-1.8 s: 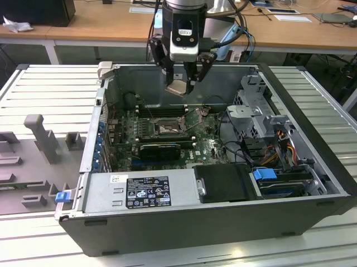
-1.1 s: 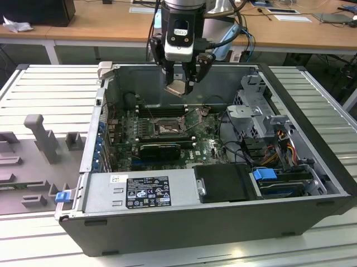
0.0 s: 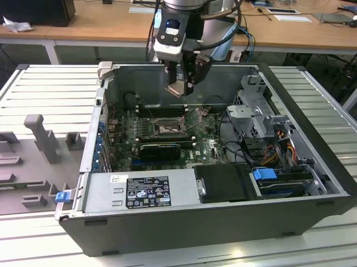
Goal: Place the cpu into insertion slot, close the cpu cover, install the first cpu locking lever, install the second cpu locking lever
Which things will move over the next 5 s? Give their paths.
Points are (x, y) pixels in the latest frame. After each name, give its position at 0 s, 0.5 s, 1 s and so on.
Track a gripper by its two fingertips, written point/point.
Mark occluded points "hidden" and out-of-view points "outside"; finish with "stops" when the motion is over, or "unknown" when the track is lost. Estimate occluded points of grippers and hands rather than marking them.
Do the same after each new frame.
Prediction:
silver CPU chip: (178, 88) (178, 89) (178, 89) (178, 90) (179, 90) (179, 91) (179, 92) (180, 93) (180, 95) (180, 96) (180, 98)
gripper: (187, 95)/(173, 86) (187, 96)/(174, 86) (187, 96)/(175, 86) (186, 97)/(176, 86) (186, 98)/(177, 87) (185, 99)/(178, 87) (185, 99)/(180, 88) (184, 100)/(181, 88) (183, 102)/(181, 90) (182, 104)/(180, 92) (182, 106)/(180, 94)

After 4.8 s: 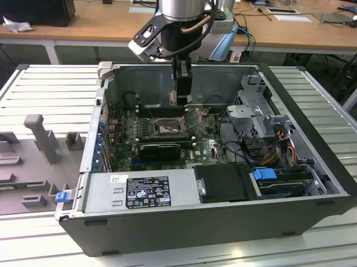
silver CPU chip: (180, 97) (180, 99) (179, 99) (178, 100) (178, 100) (177, 101) (176, 102) (176, 103) (175, 104) (174, 106) (173, 109)
gripper: (182, 105)/(180, 93) (181, 107)/(179, 95) (181, 107)/(179, 95) (180, 107)/(178, 95) (179, 107)/(177, 95) (179, 108)/(177, 96) (178, 107)/(177, 95) (177, 108)/(176, 96) (176, 110)/(174, 98) (175, 114)/(173, 102) (174, 117)/(173, 106)

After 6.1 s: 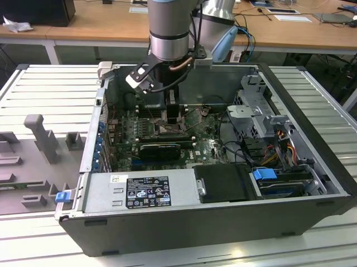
silver CPU chip: (171, 116) (170, 119) (170, 120) (169, 121) (169, 123) stops
gripper: (172, 124)/(171, 112) (171, 126)/(170, 115) (170, 127)/(169, 116) (170, 129)/(169, 118) (169, 131)/(168, 119) (169, 131)/(168, 120) stops

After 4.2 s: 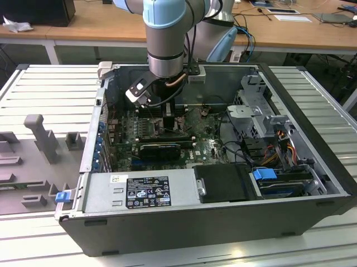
gripper: (169, 133)/(168, 122) (169, 134)/(168, 120) (169, 134)/(168, 120) (169, 133)/(168, 120) (169, 132)/(168, 119) (169, 131)/(168, 118) (168, 124)/(168, 124) (169, 122)/(169, 122) (169, 122)/(169, 122) (172, 122)/(172, 122) (173, 121)/(173, 121)

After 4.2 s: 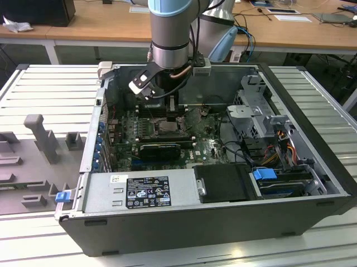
gripper: (171, 122)/(171, 122) (173, 122)/(173, 122) (173, 120)/(173, 120) (174, 115)/(174, 115) (177, 115)/(177, 115) (178, 115)/(178, 115) (180, 115)/(180, 115) (183, 115)/(183, 115) (184, 115)/(184, 114) (186, 115)/(186, 114) (189, 115)/(189, 114)

